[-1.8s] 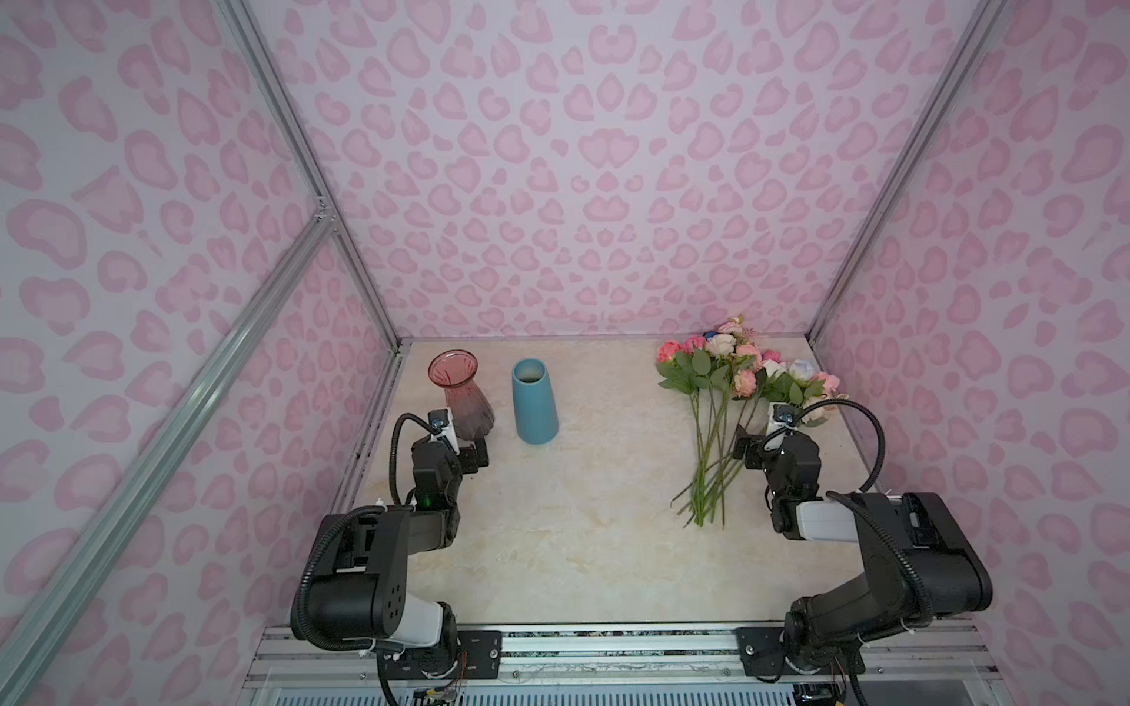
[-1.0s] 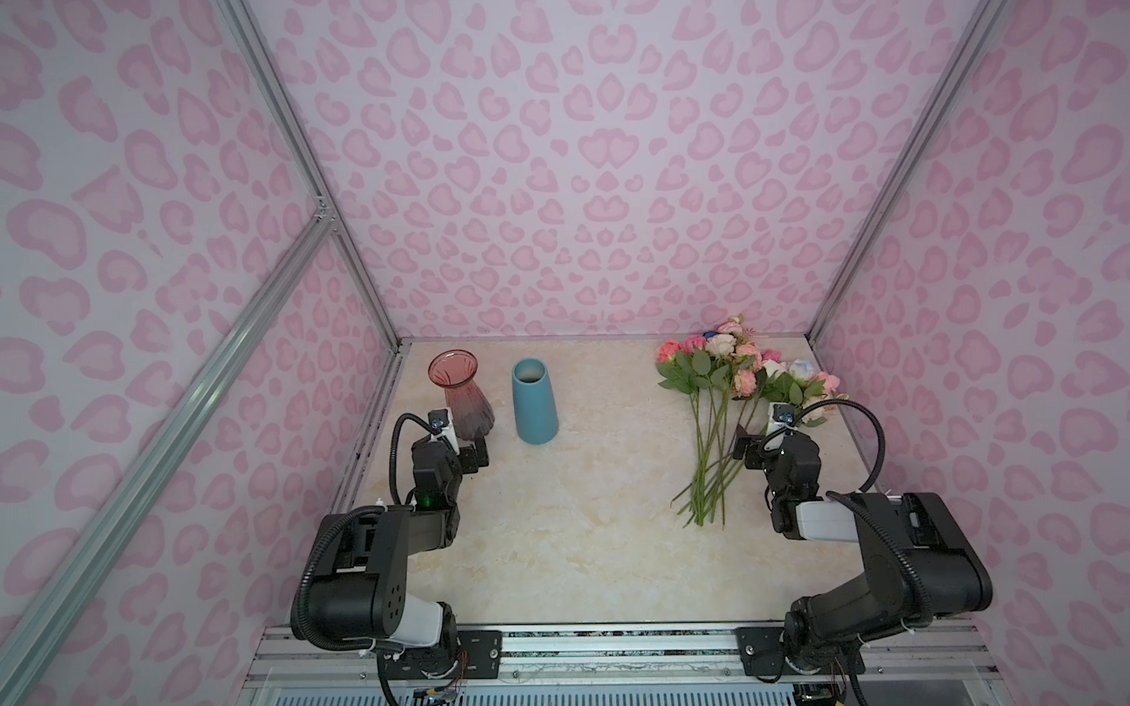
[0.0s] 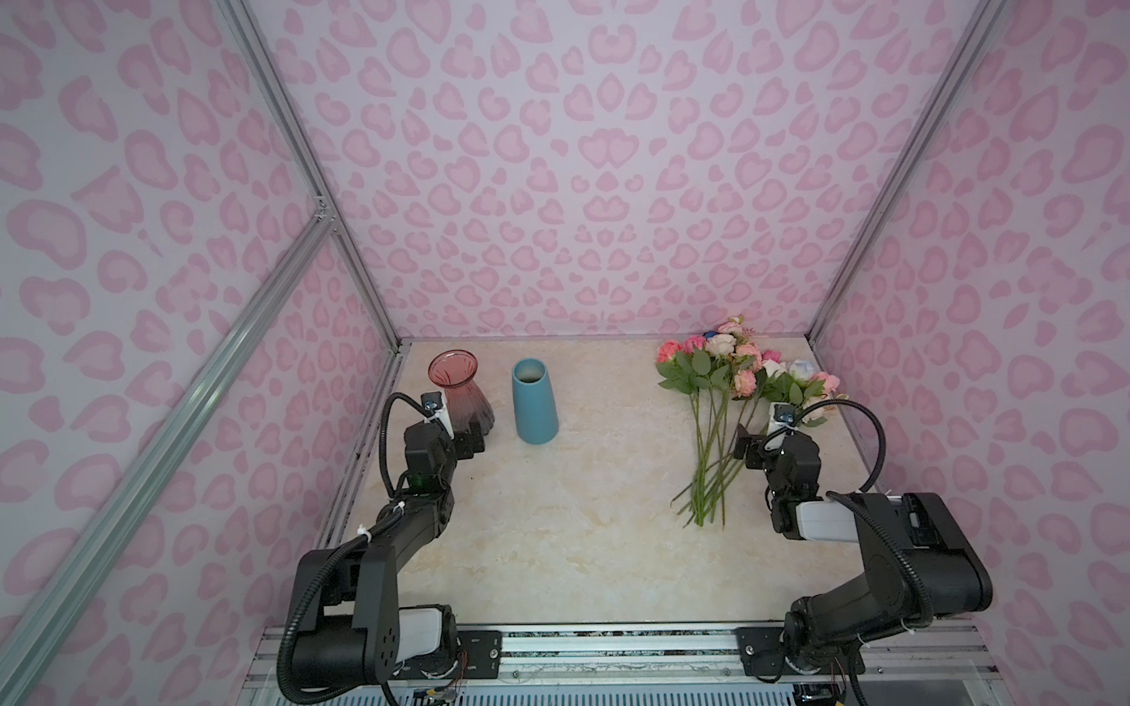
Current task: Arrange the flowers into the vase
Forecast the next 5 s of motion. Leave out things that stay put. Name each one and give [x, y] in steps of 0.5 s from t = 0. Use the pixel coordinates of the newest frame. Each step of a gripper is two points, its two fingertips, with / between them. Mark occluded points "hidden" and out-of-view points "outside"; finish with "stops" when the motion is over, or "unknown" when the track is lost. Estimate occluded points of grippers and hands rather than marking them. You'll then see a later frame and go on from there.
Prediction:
robot's left gripper: [430, 420]/[475, 415] [422, 421]/[471, 418] [346, 424]/[394, 395] [378, 359]/[412, 339] [470, 362]/[497, 355] [497, 360]/[520, 356] [503, 368]/[523, 365] [509, 373]/[525, 371] [511, 375]/[523, 374] stops
robot's right gripper: [741, 427]/[785, 429] [739, 415]/[784, 417] [732, 347]/[786, 355] [742, 389]/[762, 395] [714, 402]/[735, 405] [703, 407]/[725, 410] [696, 410]/[718, 412] stops

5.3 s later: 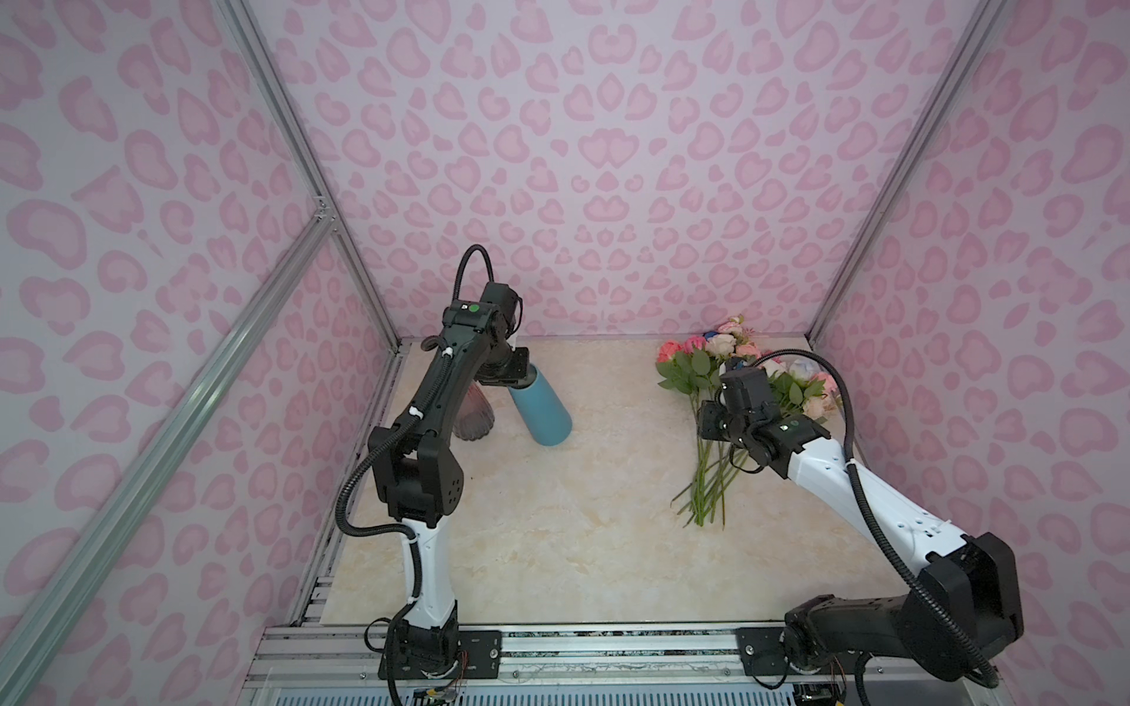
teal ceramic vase: [540, 406] [565, 412] [614, 422] [611, 439] [610, 454] stops
robot's left gripper: [512, 383]/[518, 383] [529, 388]/[535, 389] [595, 394]/[600, 396] [594, 412]/[599, 415] [595, 421]/[600, 424] [590, 400]/[616, 419] [579, 367]/[609, 387] [503, 387]/[541, 392] [496, 461]/[530, 458] [511, 472]/[542, 468] [517, 465]/[547, 462]
robot's right gripper: [698, 414]/[720, 416] [700, 413]/[723, 415] [713, 406]/[736, 409] [715, 409]/[738, 412] [713, 412]/[738, 414] [710, 403]/[734, 406] [710, 396]/[735, 398] [716, 394]/[731, 396] [714, 410]/[725, 410] stops

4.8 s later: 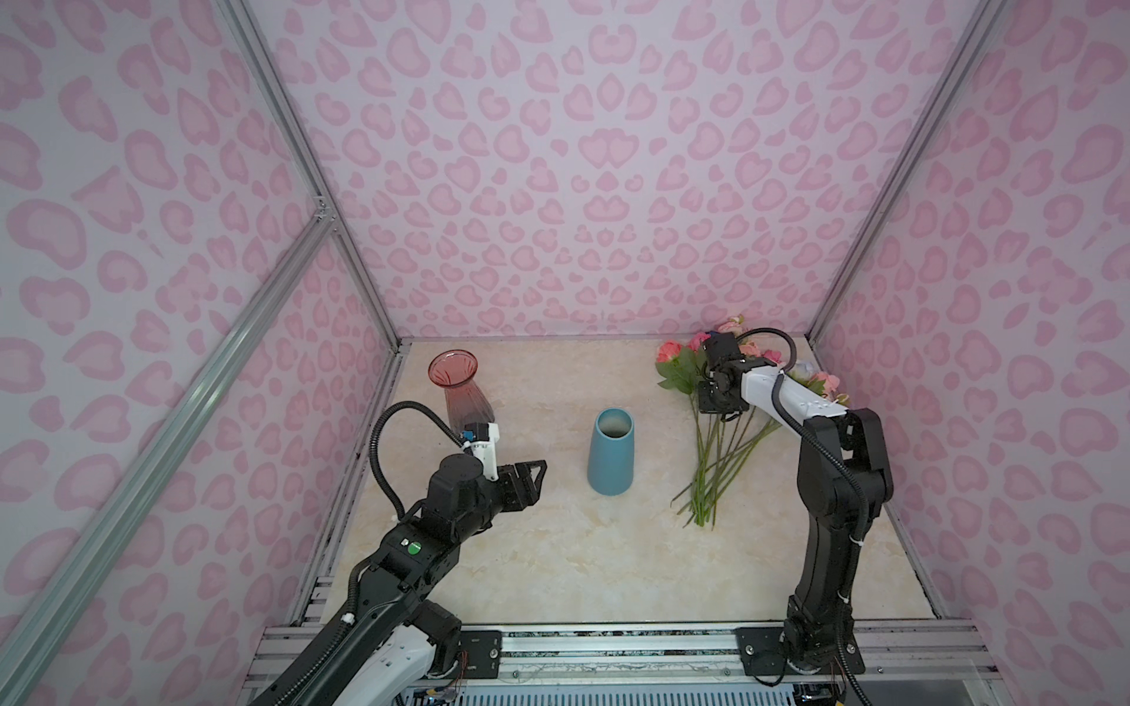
bright pink rose: [712, 411] [719, 404] [714, 352] [701, 286] [689, 221] [641, 276] [603, 324] [606, 343] [614, 346] stops
robot's left gripper: [515, 468]/[545, 464] [518, 465]/[547, 462] [515, 459]/[543, 455] [512, 470]/[548, 463] [511, 475]/[549, 468] [511, 479]/[548, 472] [511, 486]/[548, 478] [513, 484]/[550, 476] [514, 484]/[551, 475] [521, 482]/[558, 474] [553, 489]/[587, 486]
robot's right gripper: [715, 405]/[717, 405] [722, 399]/[723, 399] [724, 361]/[725, 361] [720, 307]/[721, 307] [684, 260]/[685, 260] [636, 291]/[636, 290] [614, 362]/[616, 361] [614, 372]/[620, 370] [623, 369]/[630, 367] [697, 362]/[705, 362] [722, 405]/[730, 407]

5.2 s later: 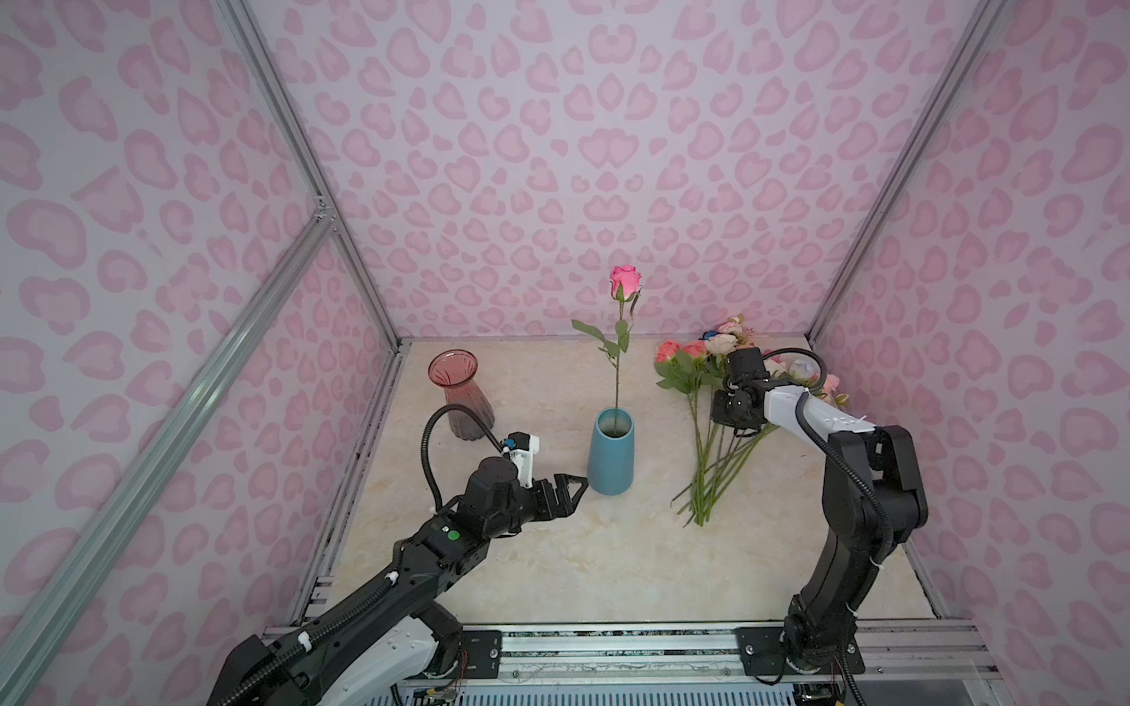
cream white rose: [719, 413] [722, 400] [726, 387] [723, 337] [714, 287] [685, 254] [669, 275] [656, 311] [643, 331] [646, 342] [649, 344]
robot's left gripper: [553, 487]/[587, 483] [553, 485]/[588, 481] [554, 476]/[589, 474] [521, 462]/[560, 459] [465, 473]/[502, 456] [462, 483]/[497, 463] [468, 485]/[503, 466] [473, 485]/[509, 467] [482, 486]/[518, 468] [488, 483]/[524, 466] [500, 482]/[536, 467]
robot's right gripper: [722, 417]/[728, 419] [725, 425]/[727, 425] [727, 399]/[727, 399] [725, 364]/[726, 364] [705, 328]/[705, 328] [662, 303]/[663, 303] [655, 328]/[656, 328] [640, 358]/[643, 358] [631, 371]/[636, 371] [636, 368]/[645, 368] [645, 373]/[657, 372]

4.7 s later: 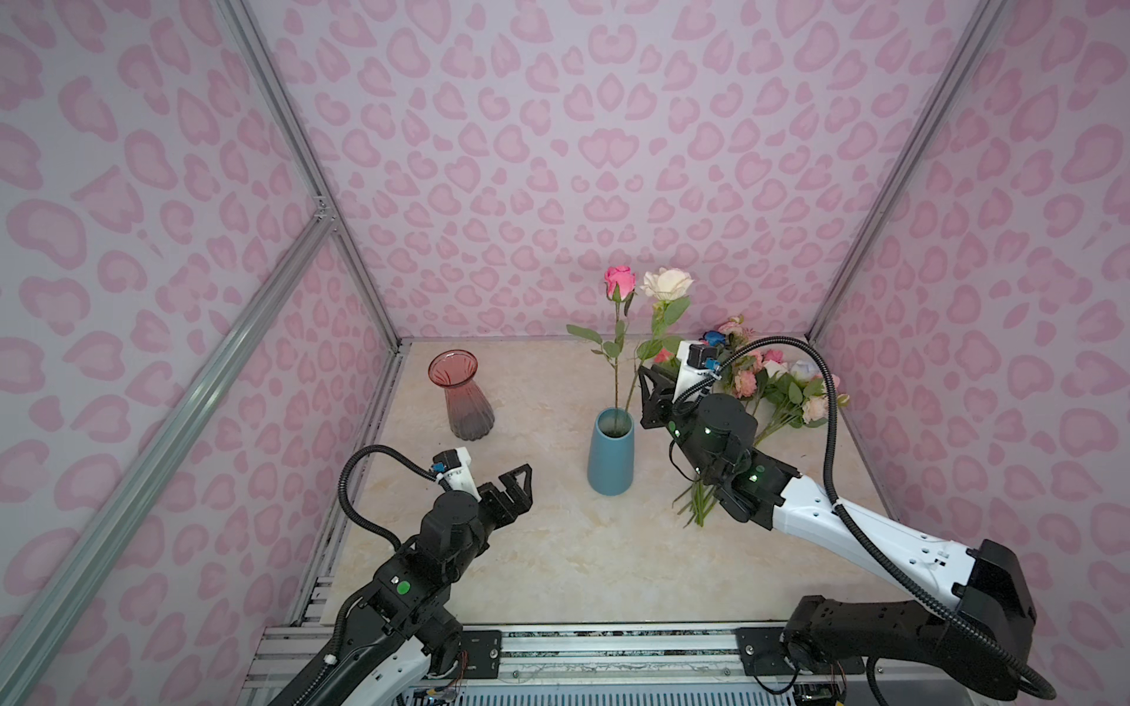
large coral rose: [687, 417] [687, 417] [687, 417] [687, 417] [687, 417] [687, 417] [685, 417] [689, 405] [709, 378] [732, 347] [742, 301]
robot's left gripper: [493, 484]/[529, 468] [503, 481]/[539, 467] [510, 477]/[545, 463] [523, 481]/[557, 469] [534, 480]/[568, 470] [542, 480]/[577, 473] [542, 479]/[577, 473] [541, 477]/[576, 471] [535, 472]/[570, 466] [510, 468]/[547, 458] [494, 470]/[531, 457]
robot's right gripper: [640, 369]/[651, 368] [647, 377]/[660, 376] [680, 380]/[694, 380] [701, 397]/[707, 399] [687, 415]/[695, 416] [685, 412]/[692, 412] [686, 411]/[689, 411] [692, 401]/[693, 401] [710, 390]/[711, 390] [736, 363]/[736, 363] [733, 325]/[734, 325]

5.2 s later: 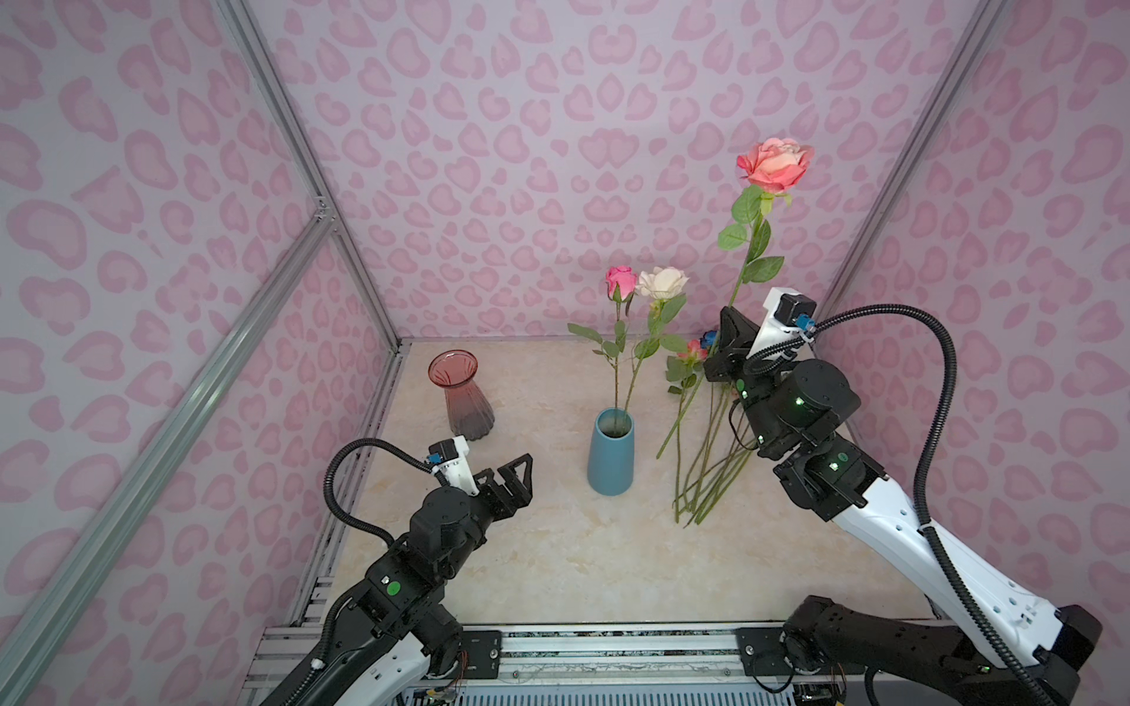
large coral rose: [742, 279] [682, 254] [636, 268] [601, 316] [595, 340] stops
robot's left gripper: [493, 470]/[530, 457] [495, 470]/[532, 458] [495, 471]/[532, 459] [496, 476]/[533, 464] [499, 480]/[537, 468] [503, 478]/[541, 466] [507, 480]/[545, 467] [520, 483]/[556, 471] stops
robot's right gripper: [723, 310]/[724, 310] [672, 287]/[673, 287] [636, 293]/[637, 293] [607, 351]/[608, 351] [604, 375]/[608, 374] [607, 378]/[614, 375] [612, 379]/[620, 376] [705, 374]/[714, 375] [704, 397]/[714, 400] [673, 402]/[685, 405] [680, 409]/[681, 409]

